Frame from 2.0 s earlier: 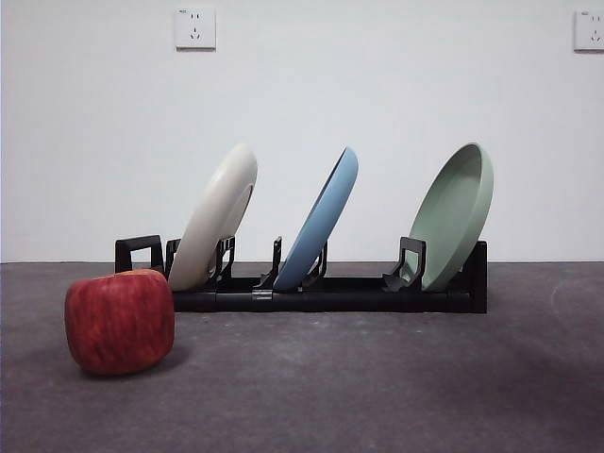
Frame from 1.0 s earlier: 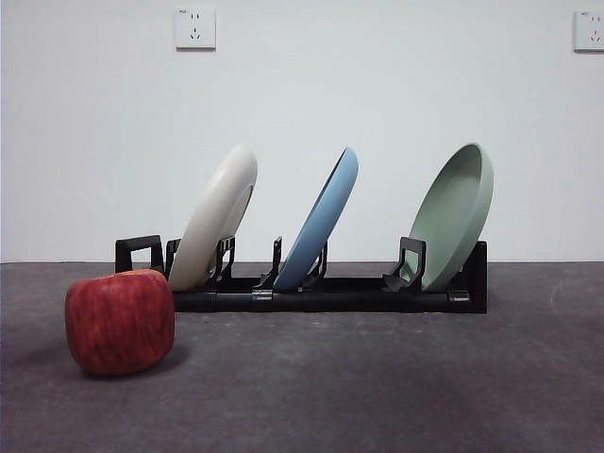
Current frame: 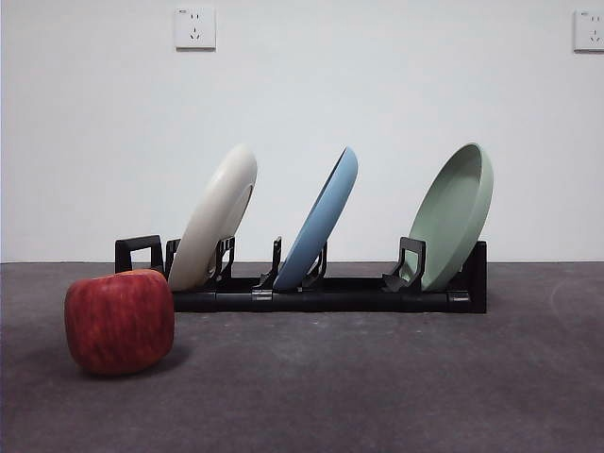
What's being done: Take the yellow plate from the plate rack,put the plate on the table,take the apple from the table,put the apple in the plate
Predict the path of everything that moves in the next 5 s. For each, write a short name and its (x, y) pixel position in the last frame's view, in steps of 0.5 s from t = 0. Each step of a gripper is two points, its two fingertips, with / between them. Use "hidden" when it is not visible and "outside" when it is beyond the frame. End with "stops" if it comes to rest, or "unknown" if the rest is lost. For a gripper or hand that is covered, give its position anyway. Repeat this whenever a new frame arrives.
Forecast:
pale yellow plate: (213, 217) (213, 217) (213, 217) (213, 217) (214, 218) (220, 188) (235, 32) (349, 120) (404, 329) (413, 353) (413, 353)
black robot gripper: outside outside (196, 80)/(247, 38) (222, 175)/(279, 157) (245, 172)/(258, 174) (240, 136)/(251, 140) outside (393, 98)/(400, 83) (451, 365)/(459, 344) (478, 435)/(546, 401) (417, 162)/(475, 177)

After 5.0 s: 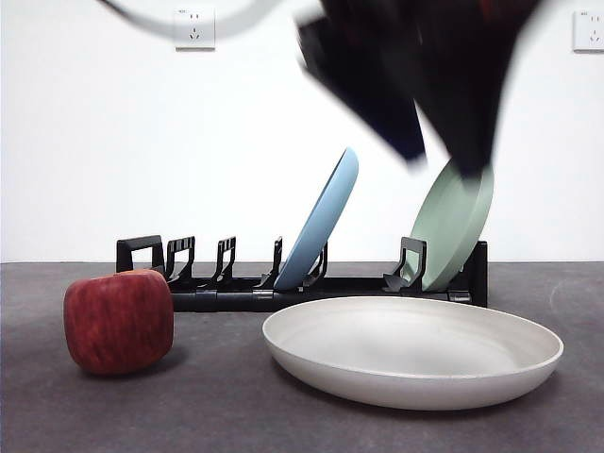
red apple: (120, 322) (120, 322) (120, 322) (120, 322) (120, 322) (134, 316) (318, 289) (406, 304) (415, 312) (425, 317) (419, 316)
black robot gripper: (417, 162)/(475, 177) outside (288, 45)/(220, 9) (178, 229)/(58, 222) (170, 308)/(45, 327) (177, 302)/(78, 320) (351, 277)/(267, 300) (437, 291)/(358, 313) (450, 300)/(366, 319) (469, 306)/(362, 323) (468, 214)/(378, 204)

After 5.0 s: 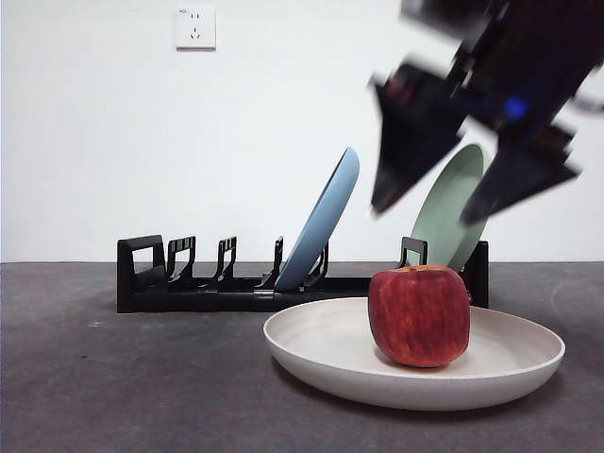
black robot gripper: (464, 222)/(375, 213) (545, 49)/(458, 0) outside outside outside outside outside outside outside outside outside

